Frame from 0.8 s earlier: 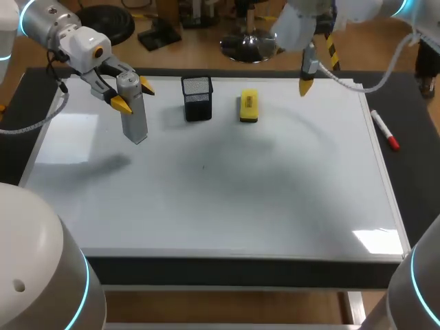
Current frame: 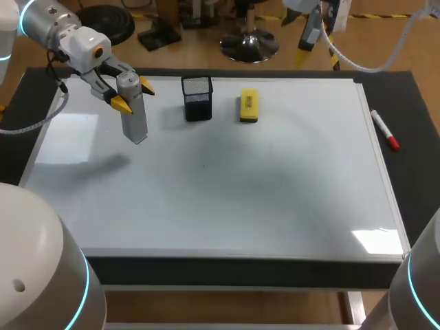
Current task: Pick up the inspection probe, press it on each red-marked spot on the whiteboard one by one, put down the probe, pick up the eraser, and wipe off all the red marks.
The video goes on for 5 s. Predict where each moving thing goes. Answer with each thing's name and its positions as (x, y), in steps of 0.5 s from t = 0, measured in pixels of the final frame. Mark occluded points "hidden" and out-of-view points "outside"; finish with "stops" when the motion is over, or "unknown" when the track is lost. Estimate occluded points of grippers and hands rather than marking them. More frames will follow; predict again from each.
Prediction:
gray inspection probe: (132, 108) (132, 108) (133, 106) (132, 98) (141, 83) (157, 69) (170, 60) (182, 52) (191, 51) (194, 56) (196, 64)
robot's left gripper: (140, 98) (140, 98) (140, 98) (143, 86) (152, 69) (169, 52) (179, 43) (191, 35) (201, 35) (201, 37) (204, 47)

